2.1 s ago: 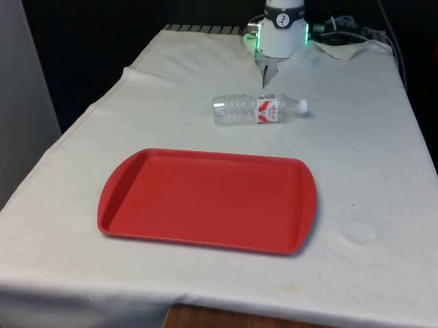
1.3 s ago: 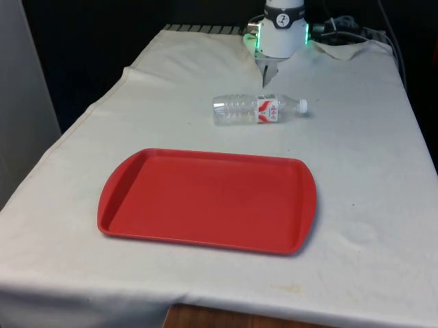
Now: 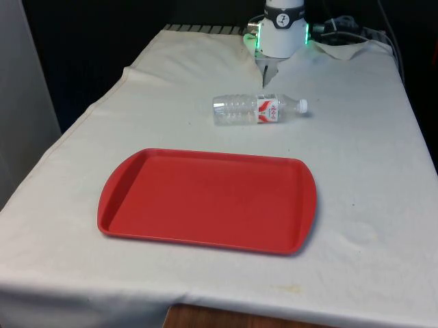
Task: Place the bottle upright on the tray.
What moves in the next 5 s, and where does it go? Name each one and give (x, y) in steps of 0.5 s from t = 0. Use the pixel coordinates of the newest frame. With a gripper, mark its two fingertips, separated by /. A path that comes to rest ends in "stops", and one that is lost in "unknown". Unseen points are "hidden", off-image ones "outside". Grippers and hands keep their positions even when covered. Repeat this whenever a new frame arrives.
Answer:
black two-finger gripper: outside outside (240, 10)/(285, 12) (241, 21)/(286, 21) (244, 35)/(288, 35) (247, 47)/(289, 46) (251, 52)/(293, 51) (255, 54)/(297, 52) (258, 55)/(299, 52) stops

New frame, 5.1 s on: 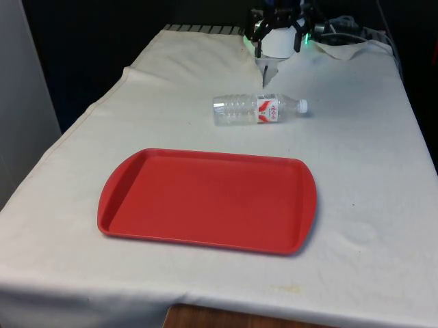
black two-finger gripper: (258, 57)/(296, 51) (258, 58)/(295, 51) (258, 59)/(294, 51) (259, 60)/(293, 51) (259, 61)/(292, 50) (260, 63)/(291, 50) (261, 64)/(290, 50) (262, 65)/(289, 50) (264, 66)/(287, 50) (266, 69)/(286, 53) (268, 71)/(285, 55)

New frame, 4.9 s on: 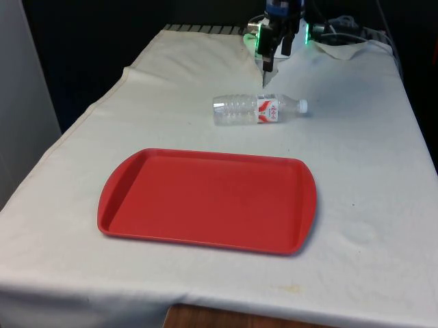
black two-finger gripper: (268, 70)/(285, 55) (270, 73)/(285, 57) (272, 76)/(284, 60) (273, 79)/(283, 62) (275, 80)/(282, 63) (277, 82)/(280, 65) (278, 85)/(278, 68) (279, 87)/(276, 70) (279, 90)/(274, 73) (275, 94)/(270, 76) (270, 98)/(266, 80)

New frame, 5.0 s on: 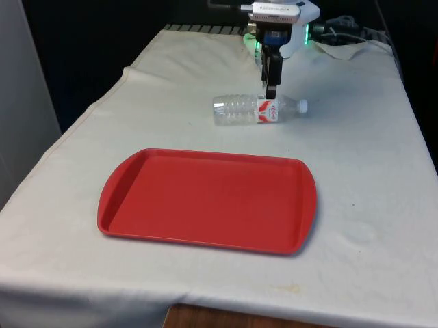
black two-finger gripper: (270, 98)/(266, 80) (270, 99)/(265, 81) (272, 99)/(266, 81) (273, 99)/(266, 80) (273, 98)/(266, 78) (273, 97)/(266, 77) (270, 96)/(264, 76) (267, 97)/(262, 77) (264, 102)/(260, 81) (258, 105)/(256, 85) (254, 104)/(253, 84)

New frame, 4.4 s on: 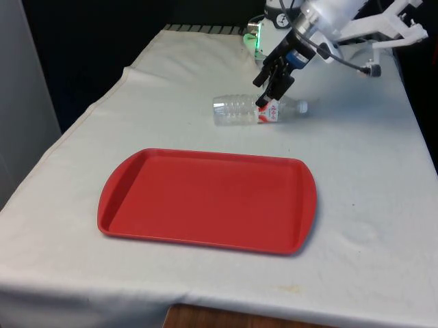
black two-finger gripper: (259, 105)/(256, 85) (255, 104)/(254, 84) (251, 104)/(251, 84) (250, 106)/(252, 86) (251, 110)/(253, 91) (254, 114)/(256, 95) (256, 119)/(258, 97) (258, 121)/(259, 98) stops

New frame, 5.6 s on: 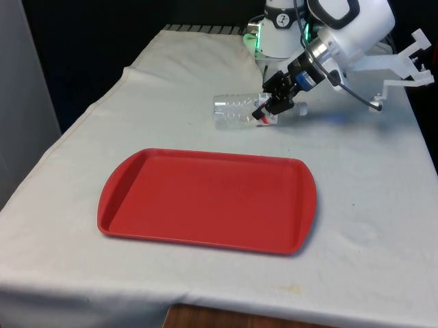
clear plastic water bottle: (258, 109) (250, 96) (248, 96) (246, 97) (241, 87) (245, 90) (249, 92) (246, 84) (240, 70) (234, 52) (231, 36)
black two-finger gripper: (255, 117)/(257, 100) (248, 104)/(250, 87) (245, 105)/(247, 87) (242, 105)/(244, 87) (236, 95)/(238, 78) (240, 97)/(242, 80) (244, 100)/(245, 83) (240, 91)/(241, 74) (233, 77)/(235, 61) (226, 59)/(228, 43) (223, 42)/(225, 27)

